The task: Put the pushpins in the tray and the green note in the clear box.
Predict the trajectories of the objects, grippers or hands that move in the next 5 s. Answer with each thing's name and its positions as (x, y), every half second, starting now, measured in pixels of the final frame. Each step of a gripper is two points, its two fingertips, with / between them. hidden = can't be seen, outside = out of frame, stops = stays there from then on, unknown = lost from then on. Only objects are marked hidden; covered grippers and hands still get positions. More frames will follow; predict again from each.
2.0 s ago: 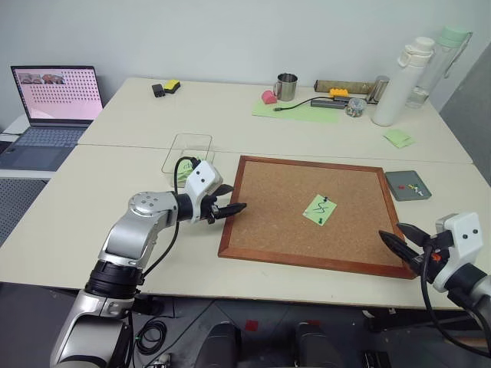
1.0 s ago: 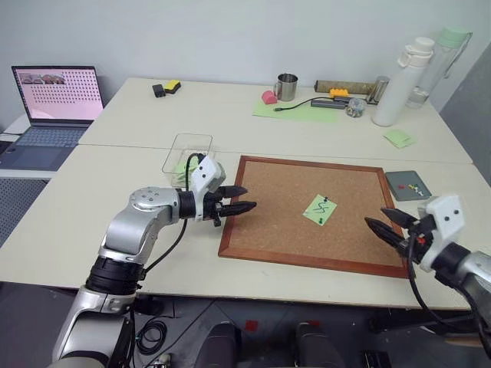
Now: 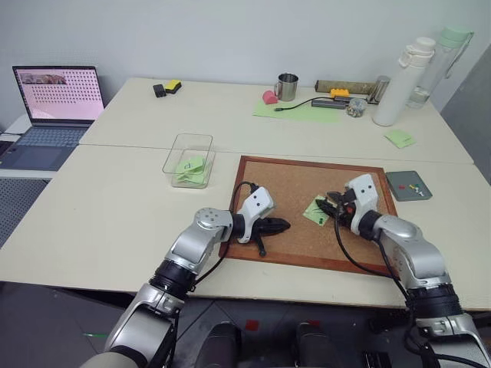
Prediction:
dark blue pushpin: (325, 199) (325, 199) (325, 194) (346, 180) (377, 170) hidden hidden hidden (412, 184) stops
green pushpin: (321, 221) (321, 221) (321, 221) (321, 221) (320, 221) (319, 221) (318, 221) (318, 221) (318, 221) (317, 221) (328, 191)
right gripper: (315, 200)/(327, 193) (315, 200)/(323, 195) (321, 193)/(323, 190) (342, 178)/(344, 176) (379, 168)/(384, 166) (392, 168)/(405, 166) (392, 169)/(409, 167) (354, 183)/(368, 176) (305, 222)/(315, 210) (311, 219)/(314, 216) (325, 189)/(327, 187)

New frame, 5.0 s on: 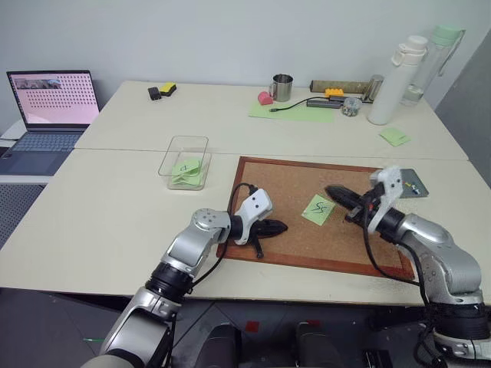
green paper note: (317, 209) (317, 209) (317, 209) (317, 209) (317, 209) (318, 204) (324, 186) (320, 194) (306, 193) (298, 191) (293, 188)
green pushpin: (328, 191) hidden (396, 182) stops
left gripper: (288, 228)/(285, 225) (288, 228)/(285, 225) (287, 228)/(284, 225) (286, 228)/(283, 225) (286, 228)/(283, 226) (286, 228)/(283, 226) (288, 223)/(285, 221) (300, 196)/(297, 195) (306, 195)/(303, 193) (302, 193)/(300, 190) (296, 188)/(294, 185)
right gripper: (325, 189)/(327, 187) (389, 178)/(392, 176) (396, 168)/(409, 167) (325, 199)/(336, 192) (297, 214)/(305, 206) (296, 207)/(297, 203) (299, 193)/(301, 190) (297, 212)/(298, 207) (280, 217)/(281, 211) (276, 215)/(276, 210) (281, 211)/(281, 206)

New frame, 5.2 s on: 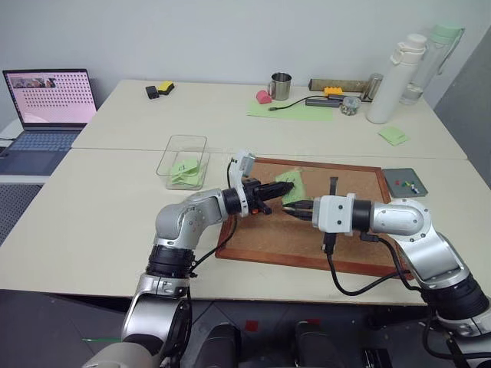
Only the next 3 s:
green paper note: (291, 187) (297, 178) (325, 189) (325, 193) (280, 183) (225, 171) (192, 164)
left gripper: (294, 186)/(292, 183) (302, 174)/(299, 172) (330, 188)/(327, 187) (331, 192)/(328, 191) (285, 176)/(277, 175) (228, 155)/(215, 155) (196, 142)/(175, 143)
right gripper: (282, 210)/(282, 205) (344, 168)/(346, 164) (395, 169)/(398, 167) (403, 170)/(420, 168) (373, 176)/(393, 169) (337, 184)/(354, 171) (315, 188)/(331, 171)

